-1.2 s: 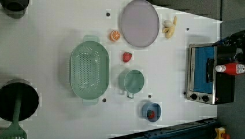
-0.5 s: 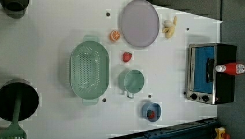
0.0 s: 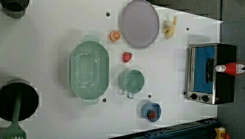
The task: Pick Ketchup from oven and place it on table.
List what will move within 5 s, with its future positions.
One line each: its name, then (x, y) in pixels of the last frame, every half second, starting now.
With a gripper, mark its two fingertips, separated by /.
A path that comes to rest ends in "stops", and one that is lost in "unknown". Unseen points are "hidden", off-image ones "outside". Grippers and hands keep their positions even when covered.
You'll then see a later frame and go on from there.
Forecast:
red ketchup bottle: (232, 69) (232, 69) (232, 69) (232, 69) (232, 69) (232, 69) (236, 64) (240, 58) (220, 52) (189, 60) (171, 71)
black robot gripper: outside outside outside outside (235, 61)/(235, 75) (236, 63)/(235, 75) outside outside (218, 45)/(227, 58) (185, 52)/(195, 64) (169, 64)/(175, 76)

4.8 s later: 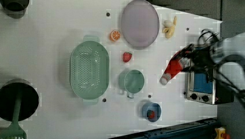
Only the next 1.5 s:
red ketchup bottle: (175, 66) (164, 75) (157, 77) (158, 77)
black robot gripper: (173, 58)/(181, 70) (161, 68)/(168, 80) (156, 67)/(164, 80) (159, 64)/(168, 78)

